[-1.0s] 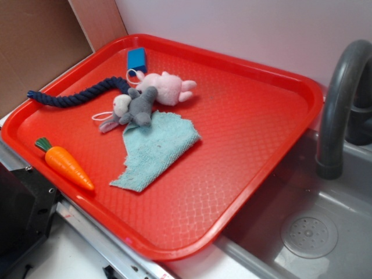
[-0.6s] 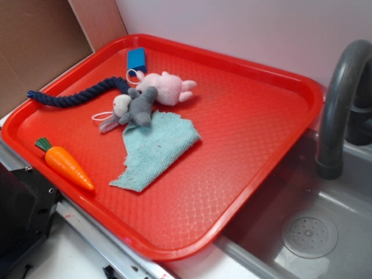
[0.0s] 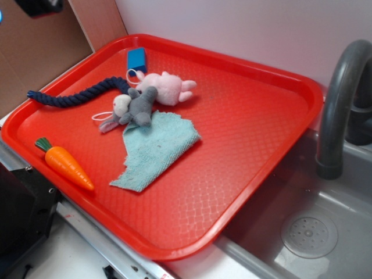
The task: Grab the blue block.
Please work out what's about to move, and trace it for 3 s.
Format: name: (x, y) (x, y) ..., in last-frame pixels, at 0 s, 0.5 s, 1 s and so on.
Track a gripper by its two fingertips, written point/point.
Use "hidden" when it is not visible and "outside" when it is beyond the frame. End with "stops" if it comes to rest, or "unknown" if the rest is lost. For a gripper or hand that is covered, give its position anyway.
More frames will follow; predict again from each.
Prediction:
blue block: (137, 62) (137, 62) (137, 62) (138, 61) (140, 60) (133, 55) (122, 33)
robot's right gripper: (4, 16)/(51, 7) (55, 24)/(97, 7) (105, 36)/(143, 24) (125, 64)/(159, 56) (131, 63)/(156, 58) (125, 64)/(151, 61) (96, 16)/(127, 11)

